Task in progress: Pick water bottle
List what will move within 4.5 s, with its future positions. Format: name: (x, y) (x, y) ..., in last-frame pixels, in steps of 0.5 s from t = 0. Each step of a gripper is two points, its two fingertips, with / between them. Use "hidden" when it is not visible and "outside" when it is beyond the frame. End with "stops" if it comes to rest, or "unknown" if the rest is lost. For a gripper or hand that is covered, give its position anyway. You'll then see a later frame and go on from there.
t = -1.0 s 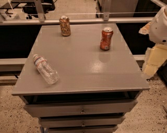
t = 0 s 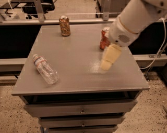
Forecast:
clear plastic water bottle: (46, 69) (46, 69) (46, 69) (46, 69) (46, 69) (46, 69) (46, 71) (45, 71) (45, 68) (47, 61)
robot gripper: (103, 72)/(105, 35) (88, 70)/(95, 36) (69, 70)/(81, 38) (48, 72)/(64, 41) (35, 75)/(53, 46) (26, 80)/(47, 52) (28, 79)/(45, 58) (33, 76)/(43, 62) (35, 73)/(41, 63) (36, 65)/(41, 55)

